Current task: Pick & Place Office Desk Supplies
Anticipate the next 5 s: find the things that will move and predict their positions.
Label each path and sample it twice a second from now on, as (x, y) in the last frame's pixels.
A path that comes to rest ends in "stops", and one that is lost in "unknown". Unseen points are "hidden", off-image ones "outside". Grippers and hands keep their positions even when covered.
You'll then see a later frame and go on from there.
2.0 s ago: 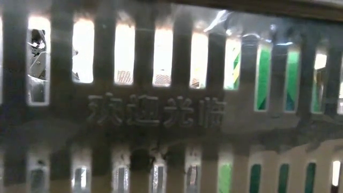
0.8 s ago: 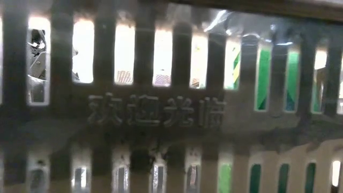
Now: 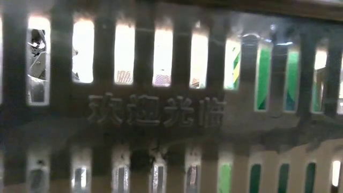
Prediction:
green box with yellow stripes: hidden hidden hidden hidden hidden (113, 64) (78, 107) stops

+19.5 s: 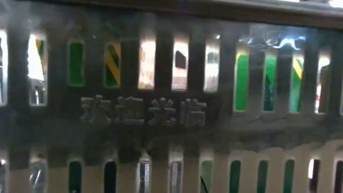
green box with yellow stripes: (78, 107) (78, 107) (78, 107) (78, 107) (84, 106) (113, 102) (124, 100) (113, 102) (109, 102) (100, 102) (96, 102)

